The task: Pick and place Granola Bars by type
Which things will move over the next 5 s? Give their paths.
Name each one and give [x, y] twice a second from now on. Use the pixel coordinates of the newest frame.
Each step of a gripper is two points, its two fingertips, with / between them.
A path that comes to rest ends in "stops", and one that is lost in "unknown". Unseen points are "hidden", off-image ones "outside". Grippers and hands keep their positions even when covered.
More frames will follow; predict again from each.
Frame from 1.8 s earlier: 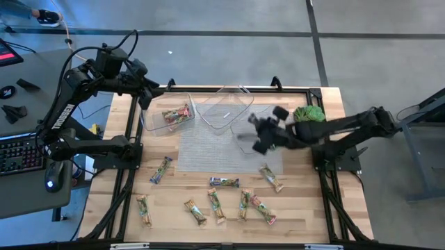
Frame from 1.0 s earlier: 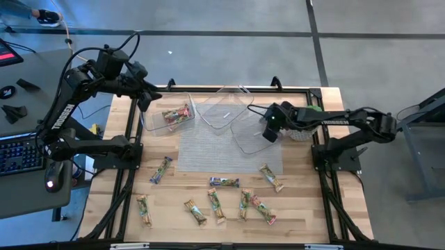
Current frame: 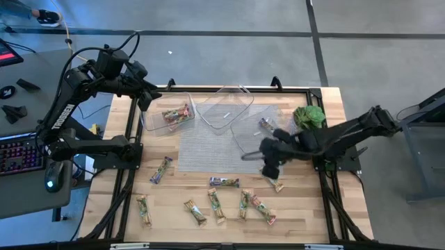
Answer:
yellow and green granola bar: [271, 178] [271, 178] [271, 178] [271, 178] [271, 178] [270, 178] [267, 181] [257, 178] [246, 155] [237, 123] [232, 105]
robot's left gripper: [157, 88]/[161, 95] [158, 90]/[162, 96] [158, 89]/[162, 95] [158, 89]/[162, 95] [157, 89]/[162, 95] [161, 94]/[165, 99] [163, 90]/[168, 96] [174, 97]/[177, 103] [178, 97]/[179, 104] stops
robot's right gripper: [261, 158]/[263, 152] [272, 184]/[274, 179] [272, 180]/[273, 174] [268, 180]/[269, 175] [269, 181]/[271, 172] [269, 181]/[272, 171] [267, 179]/[270, 174] [263, 182]/[264, 179] [229, 129]/[230, 125] [230, 100]/[231, 97] [232, 104]/[235, 99]

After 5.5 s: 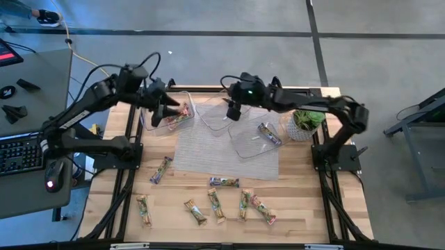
blue granola bar: [161, 170] [161, 170] [161, 170] [161, 170] [161, 170] [162, 170] [162, 171] hidden [191, 157] [211, 145] [245, 126]
robot's left gripper: [180, 106]/[180, 113] [166, 145]/[171, 151] [163, 163]/[168, 168] [158, 163]/[164, 168] [159, 163]/[164, 168] [162, 165]/[167, 170] [163, 164]/[168, 170] [169, 166]/[171, 168] [186, 164]/[188, 167] [220, 135]/[221, 139] [249, 121]/[250, 124]
robot's right gripper: [223, 98]/[226, 90] [228, 121]/[229, 113] [227, 124]/[228, 116] [228, 125]/[229, 117] [228, 125]/[229, 117] [229, 125]/[230, 117] [229, 126]/[230, 118] [229, 128]/[230, 121] [230, 136]/[231, 129] [254, 152]/[256, 146] [270, 163]/[273, 157]

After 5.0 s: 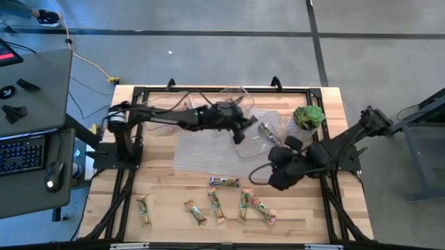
blue granola bar: [245, 126] [245, 135] [244, 135] [244, 138] [244, 141] stops
robot's left gripper: [249, 121]/[250, 124] [248, 132]/[249, 135] [247, 132]/[248, 135] [248, 134]/[249, 137] [247, 134]/[249, 140] [251, 114]/[252, 123] [225, 101]/[227, 111] [208, 108]/[210, 118] stops
robot's right gripper: [270, 163]/[273, 157] [270, 165]/[272, 158] [269, 164]/[272, 157] [268, 164]/[271, 158] [267, 166]/[269, 159] [261, 180]/[263, 173] [255, 212]/[257, 206] [253, 215]/[255, 209] [255, 211]/[256, 205] [260, 210]/[262, 204] [259, 211]/[261, 204]

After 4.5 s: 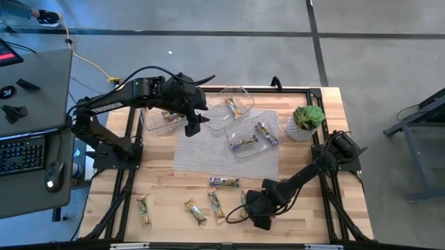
red and green granola bar: [263, 210] [263, 210] [262, 210] [262, 210] [257, 210] [241, 201] [208, 144] [187, 105] [182, 110] [186, 110] [187, 111]
robot's left gripper: [207, 109]/[209, 119] [207, 109]/[209, 119] [208, 109]/[209, 119] [208, 109]/[209, 119] [208, 109]/[209, 119] [204, 110]/[207, 118] [170, 81]/[175, 90] [161, 74]/[167, 83] [159, 80]/[165, 89] [158, 83]/[165, 91] [151, 107]/[157, 113]
robot's right gripper: [260, 210]/[262, 204] [259, 211]/[261, 204] [259, 211]/[261, 205] [257, 210]/[259, 204] [257, 210]/[258, 207] [247, 199]/[248, 197] [201, 136]/[202, 134] [181, 102]/[182, 100] [180, 106]/[181, 103] [178, 106]/[180, 99] [209, 118]/[210, 111]

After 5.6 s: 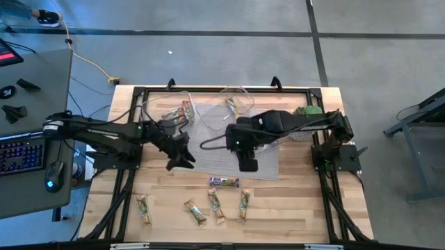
blue granola bar: [225, 182] [225, 182] [225, 182] [225, 182] [225, 182] [225, 182] [225, 181] hidden [249, 128] [247, 132] [244, 128]
robot's left gripper: [195, 162]/[194, 168] [200, 157]/[201, 163] [205, 159]/[205, 168] [217, 171]/[215, 179] [224, 179]/[223, 188] [224, 177]/[223, 185] [230, 178]/[230, 182] [242, 138]/[243, 142] [247, 130]/[247, 133] [247, 132]/[247, 135] [245, 127]/[246, 130]
robot's right gripper: [238, 153]/[237, 146] [243, 164]/[242, 157] [251, 181]/[251, 175] [256, 175]/[256, 169] [256, 169]/[256, 162] [256, 169]/[256, 162] [256, 170]/[256, 164] [258, 176]/[258, 170] [258, 176]/[258, 170] [258, 173]/[258, 167] [257, 171]/[257, 165]

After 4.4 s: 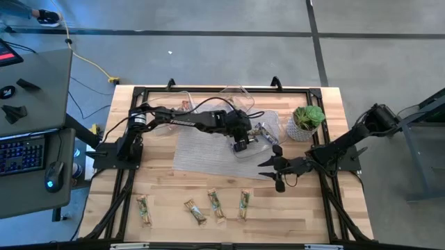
yellow and green granola bar: [244, 206] [244, 206] [244, 206] [244, 206] [244, 206] [244, 206] [244, 206] [244, 206] [244, 203] [244, 203] [237, 190]
robot's left gripper: [247, 131]/[248, 134] [245, 127]/[246, 130] [247, 131]/[248, 135] [248, 134]/[249, 142] [226, 124]/[227, 132] [203, 124]/[204, 132] [200, 125]/[201, 133] stops
robot's right gripper: [258, 174]/[258, 167] [257, 170]/[257, 164] [257, 173]/[257, 167] [256, 177]/[255, 171] [242, 189]/[240, 182] [233, 192]/[231, 186] [235, 200]/[232, 193] [244, 205]/[237, 196] [246, 213]/[237, 206] [244, 209]/[237, 203] [240, 206]/[238, 204]

